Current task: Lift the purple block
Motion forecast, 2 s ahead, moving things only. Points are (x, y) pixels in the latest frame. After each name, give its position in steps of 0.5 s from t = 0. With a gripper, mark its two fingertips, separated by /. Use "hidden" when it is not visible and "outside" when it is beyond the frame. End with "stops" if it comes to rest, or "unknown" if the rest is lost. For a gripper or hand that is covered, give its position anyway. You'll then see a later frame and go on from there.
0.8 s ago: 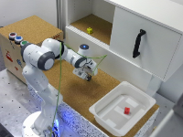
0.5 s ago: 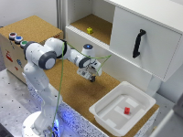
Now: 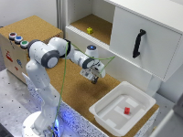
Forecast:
gripper: (96, 75)/(96, 75) (98, 73)/(98, 73) (101, 74)/(96, 72) (101, 77)/(92, 75) (99, 78)/(89, 76)

